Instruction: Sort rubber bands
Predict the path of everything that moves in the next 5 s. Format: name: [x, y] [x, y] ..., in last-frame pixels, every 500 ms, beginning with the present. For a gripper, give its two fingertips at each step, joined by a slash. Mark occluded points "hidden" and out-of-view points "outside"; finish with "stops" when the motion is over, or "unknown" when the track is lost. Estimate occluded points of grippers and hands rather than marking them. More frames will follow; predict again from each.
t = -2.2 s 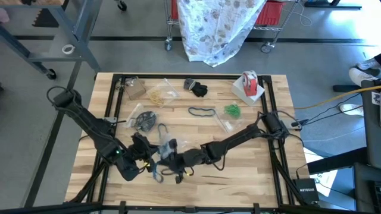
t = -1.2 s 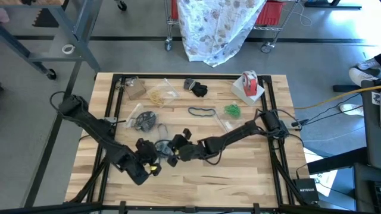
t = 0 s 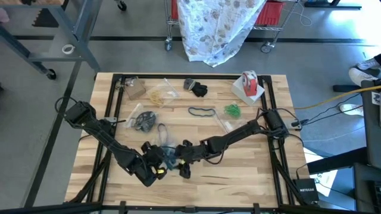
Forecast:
robot's right gripper: [174, 168]/[175, 160] [172, 170]/[173, 161] [170, 169]/[171, 160] [165, 167]/[167, 158] [160, 168]/[163, 159] [168, 167]/[169, 158] [171, 171]/[171, 162] [173, 164]/[173, 156] [175, 163]/[176, 154] [175, 161]/[175, 161] [170, 150]/[170, 150]

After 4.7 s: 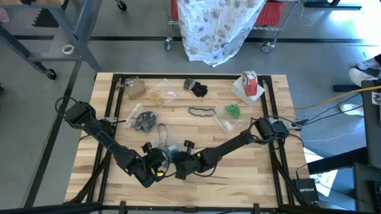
clear bag of blue bands: [170, 150] [167, 158] [165, 158] [163, 151] [159, 153] [159, 151] [160, 149] [161, 149] [162, 149] [163, 150] [166, 152]
blue rubber band: [170, 158] [168, 163] [166, 163] [164, 158] [161, 157] [162, 155] [168, 156] stops
robot's left gripper: [166, 158]/[166, 158] [173, 165]/[173, 165] [168, 161]/[168, 161] [164, 160]/[164, 160] [161, 157]/[161, 157] [161, 156]/[161, 156] [161, 156]/[161, 156] [162, 156]/[162, 156] [163, 154]/[163, 154] [167, 157]/[167, 157] [163, 154]/[163, 154]
robot's right gripper: [175, 158]/[175, 157] [167, 151]/[167, 151] [167, 162]/[167, 161] [162, 149]/[162, 149] [158, 156]/[161, 149] [164, 161]/[166, 152] [183, 160]/[185, 152] [178, 155]/[178, 155] [163, 150]/[163, 150] [164, 147]/[164, 147] [179, 150]/[179, 149]

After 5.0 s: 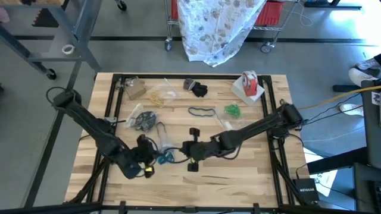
clear bag of blue bands: [166, 152] [152, 135] [143, 121] [140, 121] [137, 121] [135, 122] [134, 122] [138, 130] [146, 143] [152, 152] [155, 153]
blue rubber band: [166, 158] [152, 139] [143, 125] [141, 126] [138, 127] [137, 127] [136, 128] [139, 135] [147, 146] [153, 155] [155, 156]
blue rubber band: [162, 135] [162, 135] [162, 135] [162, 135] [162, 135] [161, 134] [161, 132] [164, 135] [171, 141] [177, 146] [183, 143]
robot's left gripper: [163, 154]/[163, 154] [145, 134]/[145, 134] [138, 120]/[138, 120] [138, 121]/[138, 121] [138, 121]/[138, 121] [139, 122]/[139, 122] [139, 123]/[139, 123] [141, 125]/[141, 125] [147, 134]/[147, 135] [153, 151]/[153, 151] [153, 151]/[153, 151]
robot's right gripper: [179, 150]/[179, 149] [182, 143]/[183, 138] [166, 141]/[169, 135] [163, 136]/[166, 131] [158, 136]/[162, 130] [158, 138]/[162, 132] [160, 138]/[164, 133] [163, 137]/[163, 137] [174, 146]/[174, 146] [188, 153]/[188, 153] [186, 152]/[187, 149]

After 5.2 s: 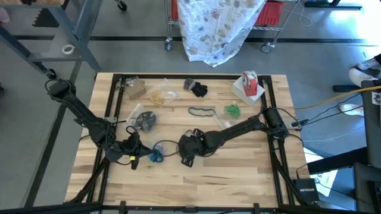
blue rubber band: [185, 141] [185, 142] [183, 143] [180, 144] [177, 155] [164, 158] [161, 158] [160, 156] stops
robot's right gripper: [184, 152]/[187, 145] [188, 149]/[190, 139] [185, 143]/[182, 134] [185, 143]/[184, 137] [185, 152]/[185, 151] [169, 154]/[170, 154] [166, 156]/[166, 156] [163, 151]/[163, 150] [158, 142]/[158, 142] [156, 147]/[157, 146] [158, 153]/[161, 146]

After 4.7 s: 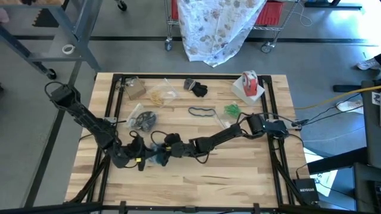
blue rubber band: [202, 112] [202, 112] [202, 112] [202, 112] [202, 112] [202, 112] [190, 128] [169, 152] [169, 167] [164, 163] [166, 164]
robot's right gripper: [155, 149]/[158, 146] [163, 151]/[165, 144] [192, 123]/[194, 117] [201, 116]/[203, 108] [200, 117]/[202, 108] [200, 118]/[201, 115] [196, 126]/[196, 126] [173, 155]/[173, 155] [164, 159]/[164, 159] [164, 150]/[164, 150] [163, 157]/[163, 157]

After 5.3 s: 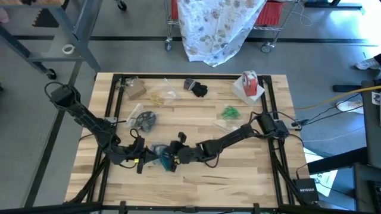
robot's right gripper: [162, 149]/[162, 149] [164, 145]/[164, 145] [165, 149]/[167, 145] [178, 155]/[179, 148] [177, 164]/[176, 157] [172, 157]/[171, 151] [173, 153]/[173, 153] [165, 152]/[165, 152] [159, 148]/[159, 148] [159, 149]/[160, 148] [162, 157]/[164, 150]

